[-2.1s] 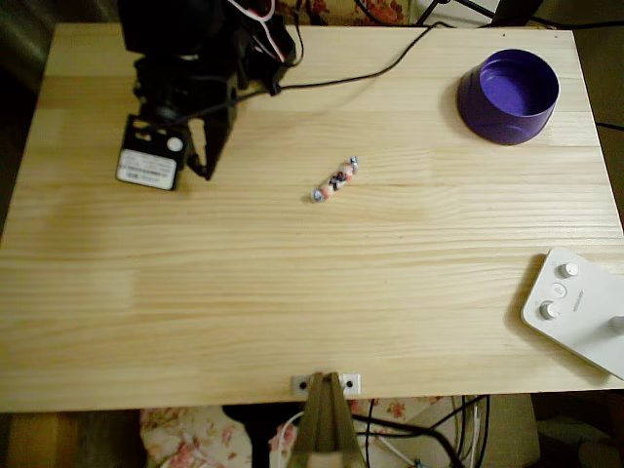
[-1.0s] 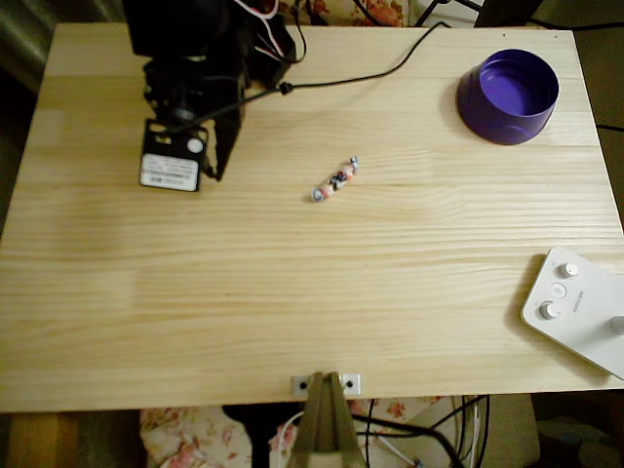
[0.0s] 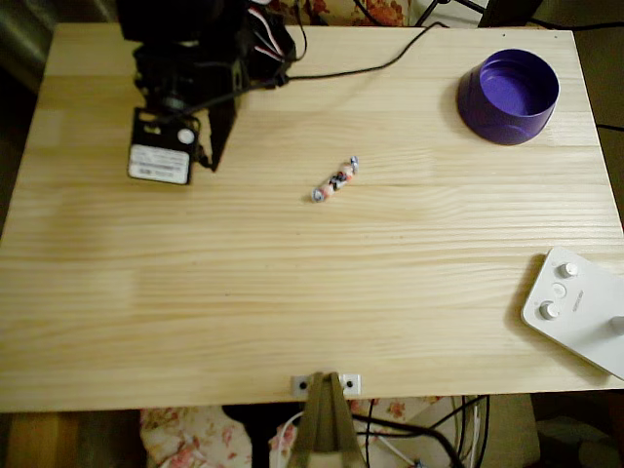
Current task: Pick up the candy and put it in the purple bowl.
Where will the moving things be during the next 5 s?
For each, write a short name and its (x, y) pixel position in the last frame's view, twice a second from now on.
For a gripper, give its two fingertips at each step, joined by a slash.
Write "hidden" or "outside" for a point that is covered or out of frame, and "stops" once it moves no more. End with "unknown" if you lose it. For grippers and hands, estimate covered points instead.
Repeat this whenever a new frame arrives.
gripper: (213, 170)/(213, 170) (216, 159)/(216, 159) (246, 140)/(246, 140) (292, 127)/(292, 127) (336, 115)/(337, 117) (349, 127)/(357, 144) (349, 132)/(360, 153) (343, 163)/(351, 185) (338, 172)/(346, 193) (335, 176)/(343, 197) (334, 178)/(340, 194)

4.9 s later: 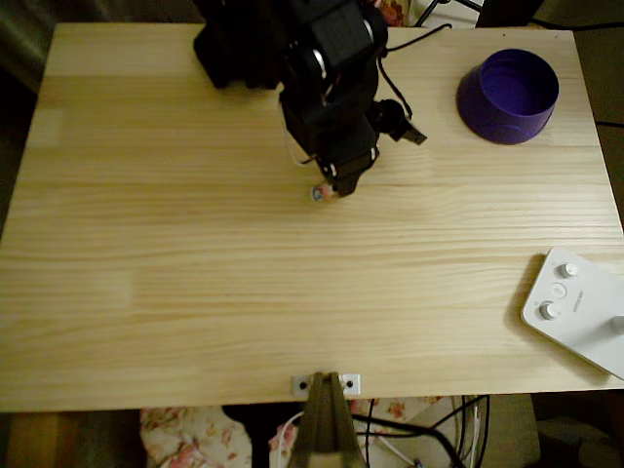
wrapped candy: (337, 180) (338, 182) (337, 183) (331, 169) (331, 150) (356, 106) (411, 52) (478, 27) (526, 31) (541, 42) (545, 45)
gripper: (334, 178)/(341, 195) (336, 184)/(340, 195) (337, 185)/(341, 195) (333, 174)/(335, 184) (329, 148)/(329, 160) (354, 107)/(354, 119) (410, 38)/(412, 50) outside/(499, 12) (539, 22)/(543, 33) (564, 30)/(568, 41) (561, 46)/(565, 56)

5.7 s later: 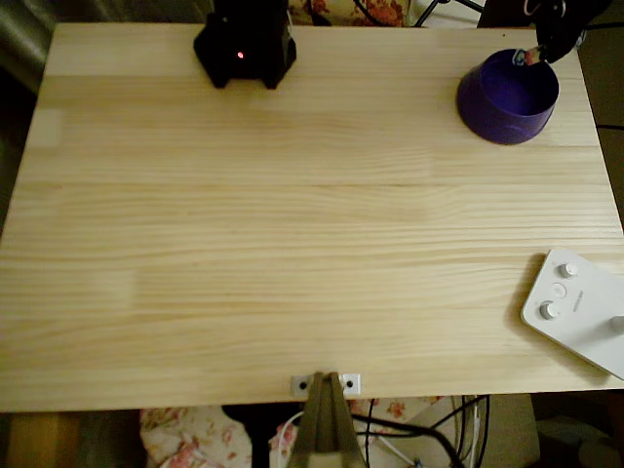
wrapped candy: (550, 49) (533, 71) (517, 94) stops
gripper: (564, 35)/(568, 46) (559, 50)/(563, 62) (547, 56)/(554, 76) (535, 66)/(541, 87) (471, 80)/(471, 80) (356, 114)/(355, 115) (274, 155)/(274, 155) (213, 165)/(212, 165) (202, 174)/(202, 174) stops

